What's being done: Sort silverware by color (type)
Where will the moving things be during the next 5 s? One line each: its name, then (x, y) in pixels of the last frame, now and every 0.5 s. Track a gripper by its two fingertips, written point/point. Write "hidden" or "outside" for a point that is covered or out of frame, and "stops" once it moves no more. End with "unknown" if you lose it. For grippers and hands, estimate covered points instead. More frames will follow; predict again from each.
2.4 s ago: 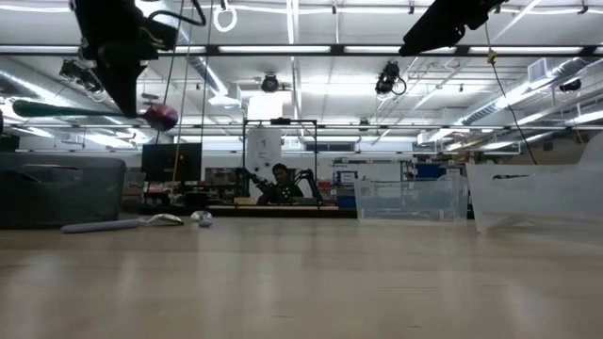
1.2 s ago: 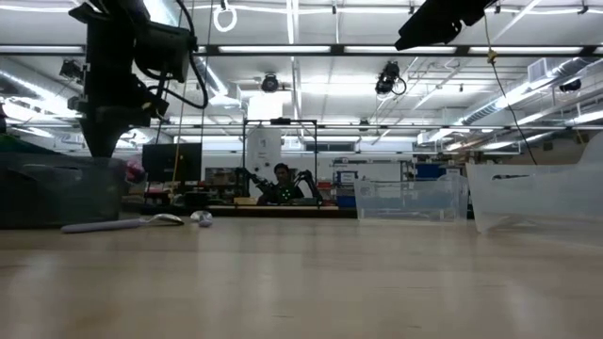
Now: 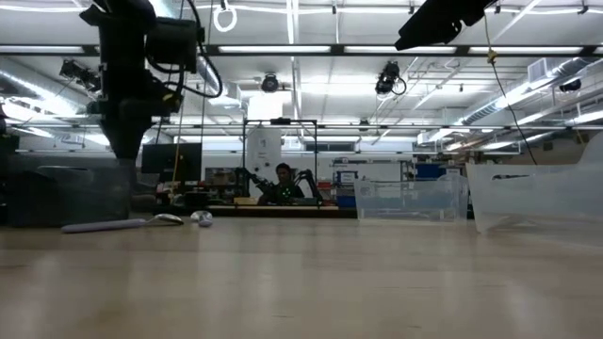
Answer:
lavender-handled metal spoon: (123, 224) (123, 224) (123, 224) (124, 224) (124, 224) (120, 223) (149, 197) (201, 166) (254, 144) (286, 127) (312, 119)
robot's left gripper: (124, 164)/(129, 166) (184, 168)/(190, 166) (170, 201)/(176, 204) (154, 205)/(163, 209) (147, 224)/(153, 227) (153, 228)/(154, 228) (172, 198)/(172, 198) (225, 159)/(225, 159) (273, 129)/(273, 129) (296, 122)/(296, 122) (319, 111)/(320, 111)
robot's right gripper: (401, 37)/(397, 49) (398, 33)/(394, 45) (399, 31)/(394, 44) (399, 30)/(394, 43) (398, 30)/(393, 43) (398, 30)/(393, 43) (398, 29)/(393, 43) (397, 28)/(392, 41) (392, 18)/(387, 32) (392, 18)/(388, 33) (389, 13)/(386, 30)

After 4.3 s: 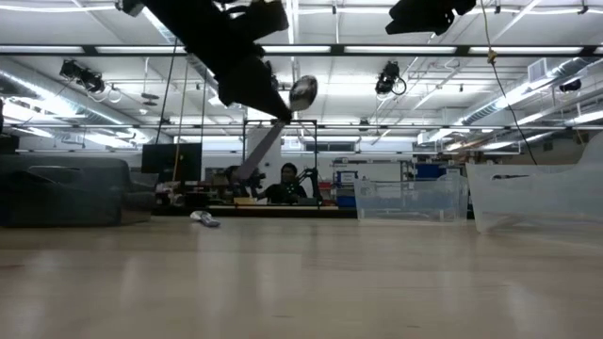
lavender-handled metal spoon: (275, 131) (301, 122) (333, 110) (366, 58) (382, 5) hidden hidden (379, 40) (390, 83) (393, 145) (409, 183)
robot's left gripper: (288, 117)/(289, 117) (306, 118)/(306, 119) (345, 104)/(345, 104) (369, 46)/(369, 46) outside outside outside (362, 100)/(368, 95) (329, 156)/(332, 153) (278, 198)/(279, 199) (251, 206)/(250, 208)
robot's right gripper: (392, 18)/(387, 32) (389, 13)/(386, 29) (390, 15)/(388, 34) (399, 28)/(402, 37) (393, 8)/(393, 22) outside/(383, 6) (387, 13)/(387, 15) (390, 55)/(391, 56) (402, 102)/(404, 102) (407, 156)/(409, 156) (427, 195)/(429, 195)

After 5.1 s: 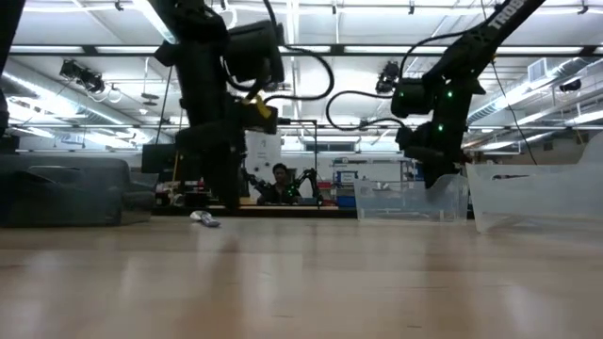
lavender-handled metal spoon: (413, 189) (415, 213) stops
lavender-handled metal spoon: (205, 219) (205, 219) (205, 219) (201, 219) (219, 207) (276, 167) (315, 131) (329, 92) (336, 71) (339, 63) (341, 62)
robot's left gripper: (238, 207)/(235, 210) (215, 209)/(199, 215) (212, 211)/(194, 215) (202, 225)/(190, 227) (207, 219)/(202, 220) (275, 167)/(272, 170) (310, 136)/(308, 140) (321, 96)/(319, 101) (332, 68)/(331, 73) (335, 61)/(334, 66) (338, 58)/(335, 67)
robot's right gripper: (429, 200)/(431, 200) (428, 202)/(433, 202) (432, 184)/(437, 185) (427, 148)/(432, 150) (423, 136)/(427, 139) (402, 119)/(407, 125) (374, 105)/(382, 119) (340, 64)/(346, 88) (340, 53)/(345, 78) (344, 59)/(346, 72) (345, 72)/(346, 75)

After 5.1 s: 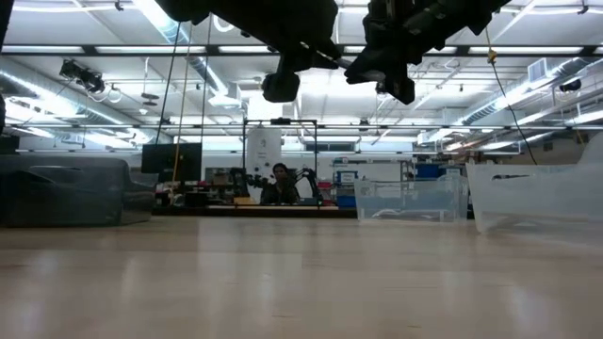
lavender-handled metal spoon: (341, 62) (341, 63) (352, 77) (365, 95) (382, 111) (400, 127) (418, 142) (423, 143) (420, 140) (420, 147) (419, 160)
robot's left gripper: (338, 59)/(336, 68) (344, 57)/(340, 69) (347, 46)/(340, 75) (355, 56)/(356, 77) (361, 68)/(364, 77) (340, 56)/(340, 62) (322, 82)/(320, 87) (288, 65)/(288, 67) (250, 72)/(250, 70) (222, 81)/(221, 77) (205, 87)/(203, 80)
robot's right gripper: (346, 73)/(347, 77) (348, 74)/(349, 78) (351, 74)/(352, 79) (367, 106)/(368, 109) (376, 120)/(378, 122) (400, 140)/(402, 141) (435, 155)/(437, 155) (439, 156)/(441, 156) (433, 151)/(435, 151) (433, 156)/(435, 156) (432, 179)/(434, 179)

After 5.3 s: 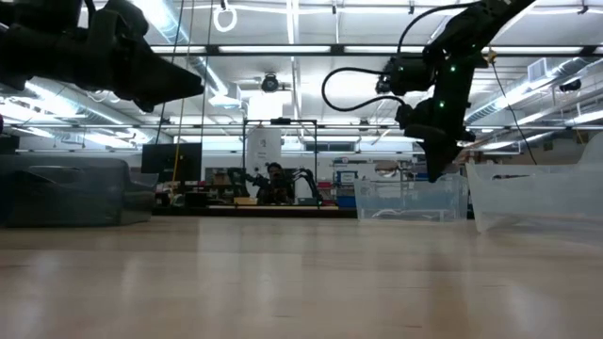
lavender-handled metal spoon: (417, 169) (417, 195) (419, 209) stops
robot's left gripper: (204, 88)/(202, 81) (203, 96)/(201, 88) (203, 96)/(201, 88) (203, 96)/(201, 88) (203, 95)/(201, 87) (202, 84)/(200, 75) (183, 69)/(180, 58) (167, 64)/(164, 53) (165, 87)/(162, 76) (159, 83)/(156, 73) (159, 85)/(155, 75)
robot's right gripper: (432, 180)/(434, 180) (434, 201)/(436, 200) (438, 211)/(440, 211) (437, 212)/(441, 211) (439, 209)/(446, 208) (429, 187)/(436, 187) (422, 125)/(428, 127) (428, 89)/(434, 96) (430, 53)/(431, 64) (449, 45)/(446, 59) (468, 31)/(462, 46)

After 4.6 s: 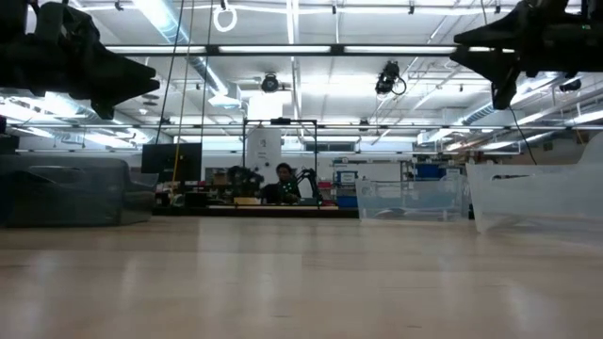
robot's left gripper: (159, 85)/(155, 74) (158, 84)/(155, 74) (158, 62)/(154, 52) stops
robot's right gripper: (451, 44)/(447, 59) (470, 39)/(464, 55) (467, 56)/(464, 69) (467, 87)/(465, 99) (479, 96)/(471, 105) stops

